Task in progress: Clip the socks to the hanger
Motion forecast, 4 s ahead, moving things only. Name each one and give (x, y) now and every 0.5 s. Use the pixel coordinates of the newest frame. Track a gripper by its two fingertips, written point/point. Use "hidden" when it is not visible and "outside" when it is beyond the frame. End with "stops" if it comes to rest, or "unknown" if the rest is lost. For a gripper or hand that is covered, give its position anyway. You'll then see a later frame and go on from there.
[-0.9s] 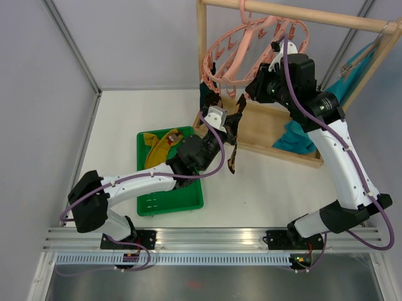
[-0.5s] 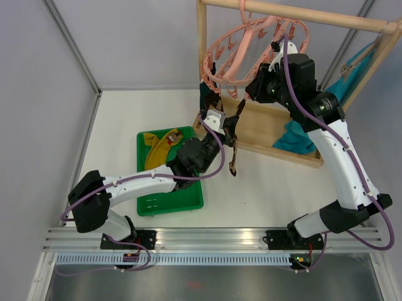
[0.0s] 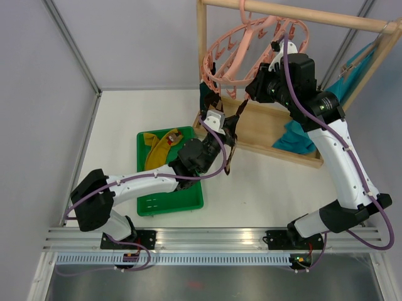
brown argyle sock: (234, 136) (234, 136) (236, 135) (237, 134) (240, 133) (244, 133) (242, 133) (246, 122) (242, 128)
robot's left gripper: (238, 115)/(238, 115) (240, 115)/(240, 115) (241, 113)/(241, 113) (244, 111)/(244, 111) (247, 110)/(247, 110) (249, 110)/(249, 110) (249, 110)/(249, 110) (213, 111)/(236, 120) (142, 132)/(166, 135)
robot's right gripper: (248, 88)/(253, 88) (248, 88)/(253, 88) (248, 88)/(253, 89) (248, 88)/(253, 89) (248, 88)/(252, 89) (248, 88)/(252, 89) (243, 86)/(258, 87) (251, 100)/(275, 100) (257, 131)/(279, 129)

